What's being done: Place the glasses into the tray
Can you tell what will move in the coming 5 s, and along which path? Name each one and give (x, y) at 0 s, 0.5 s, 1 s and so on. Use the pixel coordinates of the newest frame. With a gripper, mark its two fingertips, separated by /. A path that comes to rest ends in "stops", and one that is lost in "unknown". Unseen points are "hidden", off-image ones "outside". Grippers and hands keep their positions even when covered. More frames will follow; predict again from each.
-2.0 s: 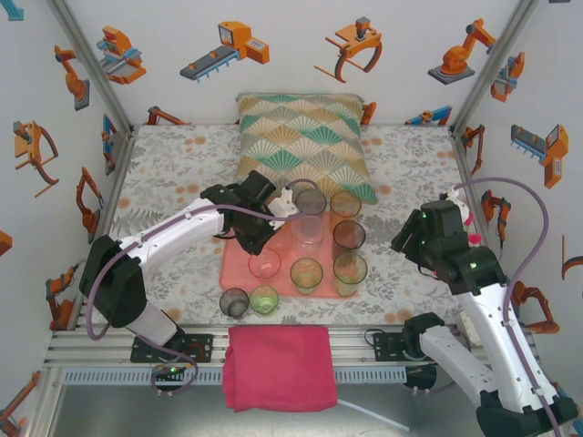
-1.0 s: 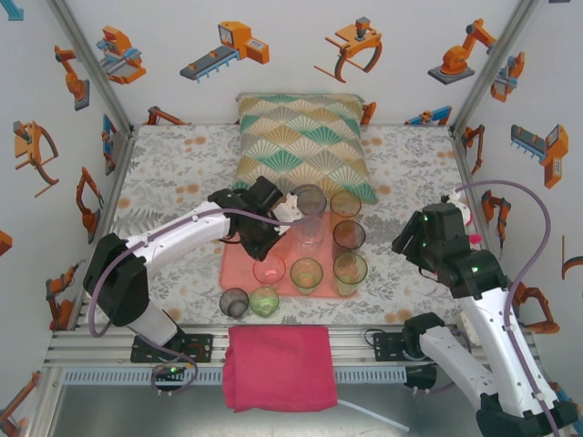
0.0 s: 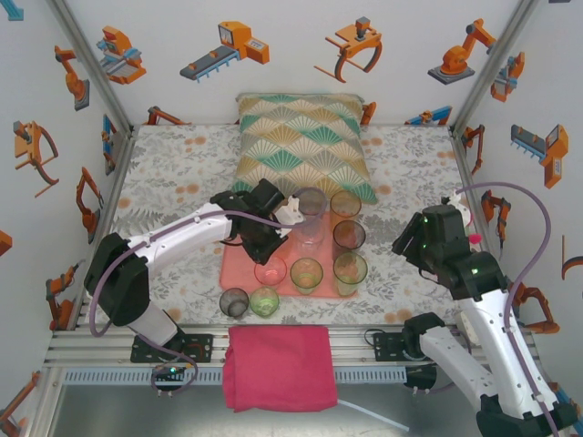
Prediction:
robot's left gripper: (273, 248)/(277, 254) (273, 249)/(278, 257) (272, 249)/(279, 260) (267, 246)/(276, 262) (260, 234)/(272, 257) (254, 211)/(273, 232) (262, 211)/(282, 229) (263, 212)/(282, 229) (241, 202)/(261, 223) (217, 252)/(230, 274) (227, 256)/(239, 279)

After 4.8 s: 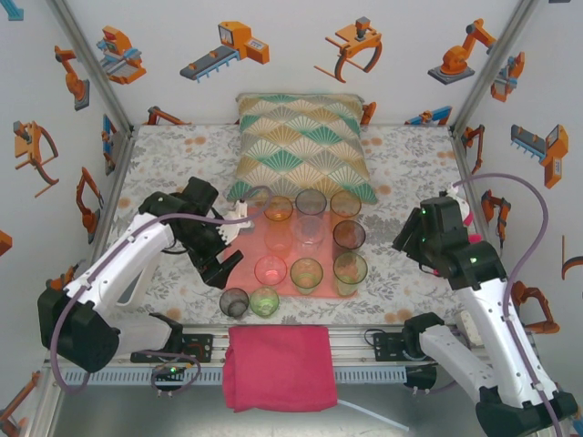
small gray glass: (234, 304) (234, 304) (234, 304) (234, 304) (234, 304) (234, 303) (233, 300) (231, 296) (232, 281) (235, 259) (238, 237)
robot's left gripper: (222, 253)/(234, 274) (229, 257)/(241, 280) (231, 257)/(244, 280) (234, 264)/(244, 284) (238, 268)/(245, 281) (239, 272)/(244, 283) (239, 274)/(241, 280) (238, 276)/(239, 278) (235, 266)/(236, 269) (231, 236)/(232, 238) (241, 210)/(242, 211)
robot's right gripper: (408, 229)/(426, 239) (387, 235)/(405, 242) (386, 236)/(403, 242) (391, 236)/(409, 243) stops

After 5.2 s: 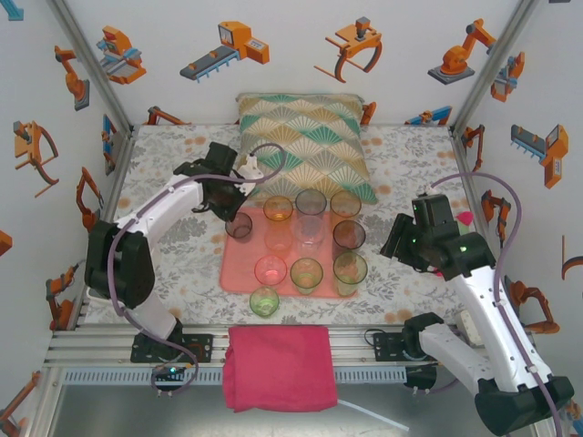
robot's left gripper: (241, 208)/(242, 209) (242, 203)/(244, 205) (240, 203)/(242, 204) (238, 202)/(244, 206) (236, 198)/(246, 206) (232, 195)/(247, 207) (230, 189)/(246, 203) (230, 192)/(247, 208) (234, 230)/(247, 250) (235, 254)/(247, 274) (240, 264)/(252, 284)

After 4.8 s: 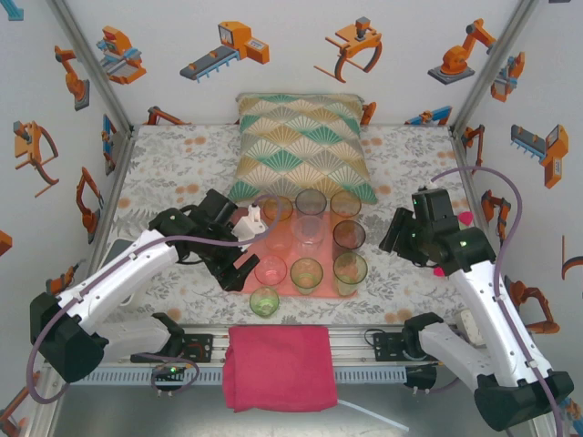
robot's left gripper: (237, 256)/(250, 275) (244, 265)/(255, 286) (256, 266)/(267, 286) (260, 267)/(270, 282) (259, 272)/(267, 285) (261, 274)/(268, 285) (263, 276)/(269, 286) (263, 276)/(267, 283) (264, 278)/(266, 281) (263, 278)/(264, 279) (258, 276)/(259, 278)
robot's right gripper: (391, 232)/(408, 240) (391, 229)/(408, 237) (393, 227)/(411, 235) (396, 228)/(413, 236) (396, 229)/(414, 237) (399, 230)/(416, 238) (402, 231)/(420, 240) stops

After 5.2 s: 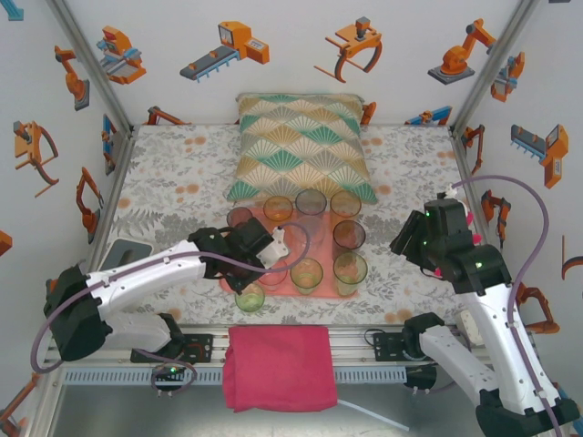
small green glass: (251, 299) (244, 296) (237, 285) (235, 270) (236, 253) (236, 245) stops
robot's left gripper: (255, 275)/(256, 277) (249, 272)/(250, 273) (239, 261)/(240, 263) (229, 243)/(230, 244) (230, 225)/(231, 226) (233, 222)/(235, 223) (231, 222)/(233, 223) (231, 222)/(235, 225) (231, 226)/(235, 230) (227, 226)/(237, 233) (216, 218)/(236, 232)

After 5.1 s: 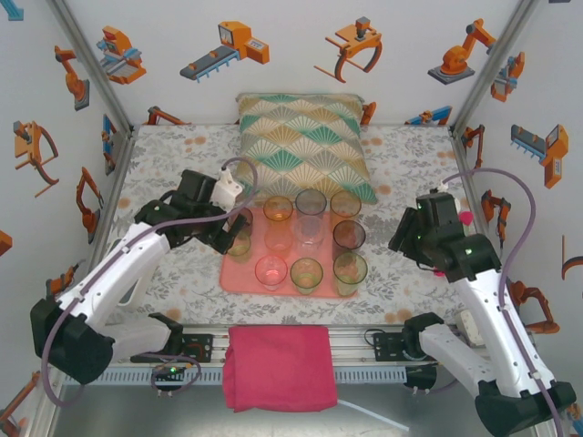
robot's left gripper: (213, 214)/(236, 230) (198, 196)/(228, 216) (182, 180)/(214, 190) (163, 180)/(193, 176) (148, 193)/(176, 184) (155, 204)/(183, 197) (164, 198)/(193, 195) (162, 208)/(192, 206) (166, 213)/(195, 210) (162, 206)/(192, 203) (163, 207)/(193, 204)
robot's right gripper: (402, 230)/(420, 239) (410, 203)/(433, 209) (408, 188)/(450, 195) (400, 192)/(440, 192) (397, 192)/(434, 195) (391, 195)/(425, 199) (396, 211)/(429, 216) (397, 220)/(429, 226) (397, 213)/(429, 218) (396, 208)/(427, 213) (396, 208)/(427, 213)

